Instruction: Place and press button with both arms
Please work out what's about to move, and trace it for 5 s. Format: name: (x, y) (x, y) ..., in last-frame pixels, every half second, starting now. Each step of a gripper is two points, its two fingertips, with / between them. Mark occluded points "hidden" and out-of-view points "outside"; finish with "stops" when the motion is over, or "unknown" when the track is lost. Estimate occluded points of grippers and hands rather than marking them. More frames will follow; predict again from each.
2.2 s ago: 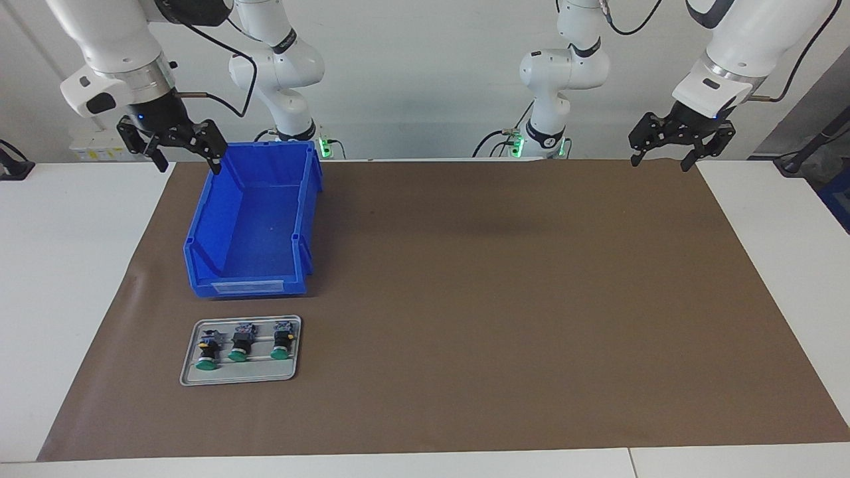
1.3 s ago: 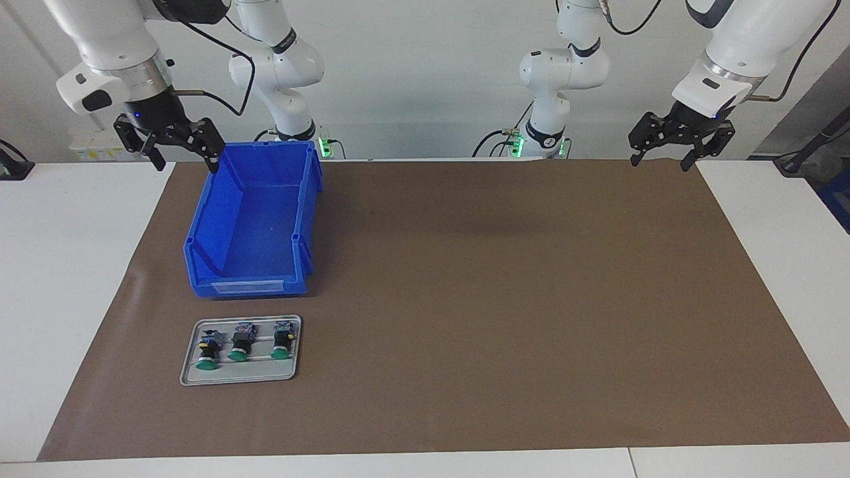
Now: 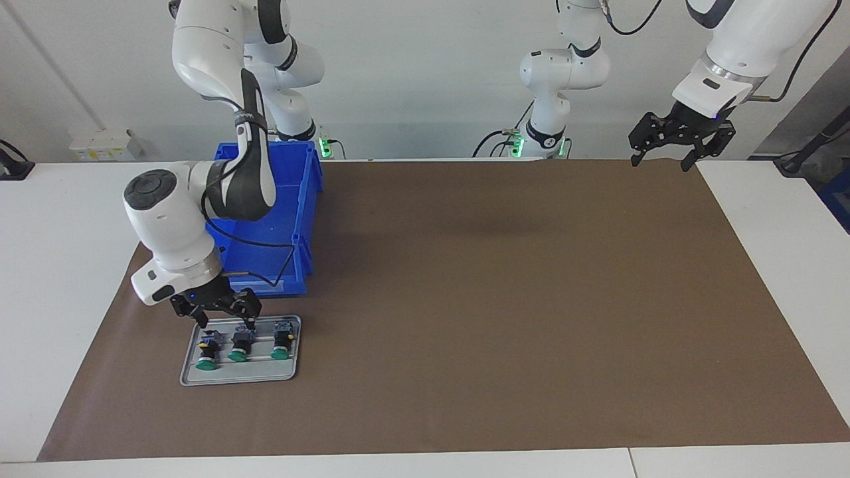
green-capped push button: (242, 343) (242, 343) (242, 343) (236, 342) (221, 339) (284, 320) (339, 303) (393, 286) (447, 269) (454, 268) (454, 268)
robot's right gripper: (206, 324)/(249, 326) (218, 335)/(258, 335) (226, 337)/(261, 337) (232, 338)/(250, 337) (220, 329)/(238, 330) (288, 306)/(302, 316) (400, 275)/(406, 289) (454, 254)/(455, 267) (460, 263)/(461, 275) (458, 259)/(462, 280) (420, 262)/(440, 287)

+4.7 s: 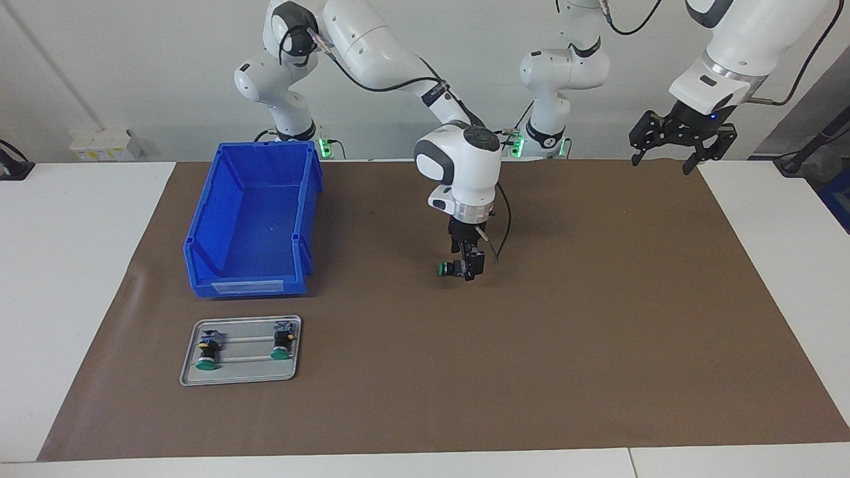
green-capped push button: (454, 268) (454, 268) (454, 268) (454, 268) (454, 268) (454, 268) (454, 268) (456, 269) (464, 271) (485, 273) (492, 267)
robot's left gripper: (638, 162)/(686, 169) (617, 173)/(663, 192) (565, 201)/(598, 229) (505, 242)/(528, 272) (461, 251)/(474, 281) (439, 260)/(447, 289) (439, 259)/(445, 284) (437, 270)/(441, 282) (447, 269)/(455, 283) (478, 273)/(486, 287) (482, 262)/(489, 276)
robot's right gripper: (456, 255)/(468, 280) (374, 264)/(400, 288) (263, 265)/(301, 282) (190, 206)/(234, 217) (170, 167)/(214, 178) stops

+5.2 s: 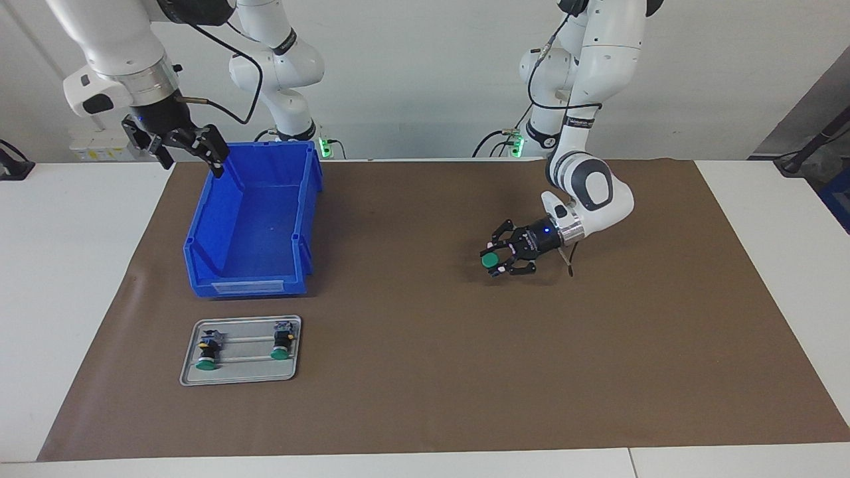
green-capped push button: (491, 264) (491, 249) stops
robot's left gripper: (482, 258)/(489, 272) (483, 242)/(490, 255) (493, 230)/(509, 259) (512, 226)/(527, 257) (540, 223)/(553, 257) (544, 210)/(563, 242) (527, 216)/(545, 233) (518, 227)/(518, 228) (504, 239)/(505, 239) (493, 241)/(494, 241) (497, 242)/(498, 242)

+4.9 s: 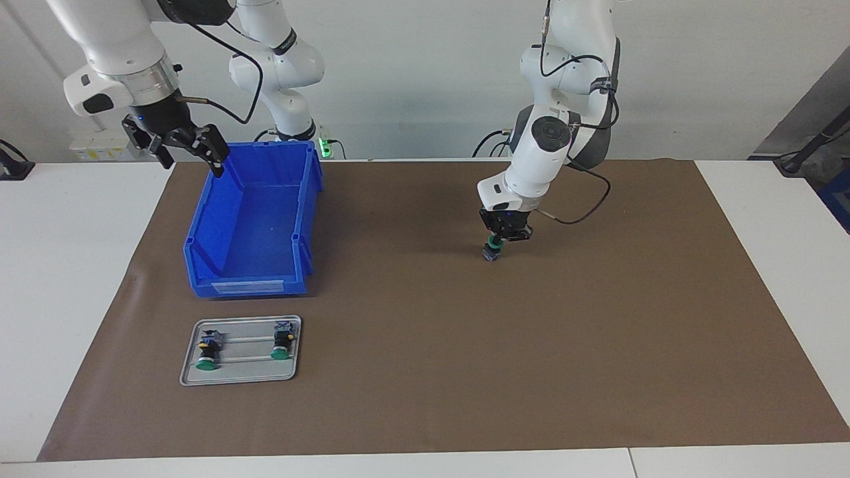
robot's left gripper: (496, 242)/(496, 242) (525, 232)/(533, 236) (590, 211)/(631, 220) (649, 180)/(698, 185) (648, 177)/(695, 179) (644, 170)/(690, 172) (650, 167)/(697, 168) stops

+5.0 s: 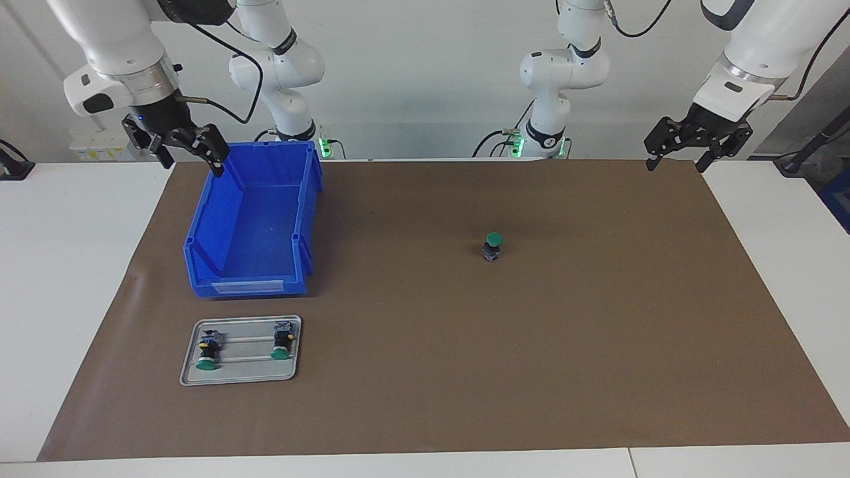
robot's right gripper: (171, 165)/(218, 173) (171, 165)/(218, 173) (171, 165)/(218, 173) (171, 165)/(218, 173) (171, 165)/(218, 173) (170, 165)/(218, 173) (254, 180)/(302, 179) (388, 193)/(432, 192) (473, 227)/(511, 222) (485, 250)/(519, 242) (477, 252)/(510, 244)

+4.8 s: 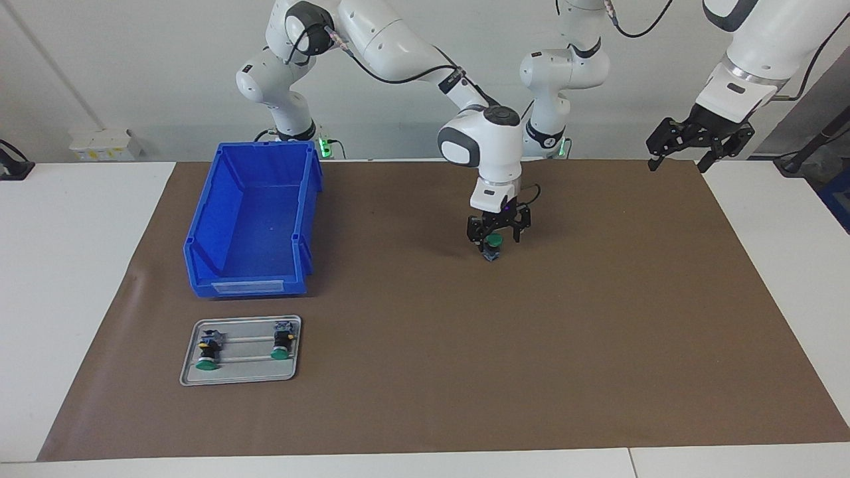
green-capped push button: (491, 247) (494, 246) (492, 245) (451, 238) (311, 236) (253, 239) (252, 243) (261, 247) (270, 250) stops
robot's right gripper: (482, 251)/(515, 242) (480, 253)/(506, 246) (492, 250)/(505, 246) (447, 242)/(463, 240) (293, 238)/(311, 236) (244, 245)/(260, 243) (247, 247)/(261, 245) (252, 247)/(268, 245) (228, 242)/(266, 238) (194, 211)/(238, 211) (156, 159)/(203, 162)

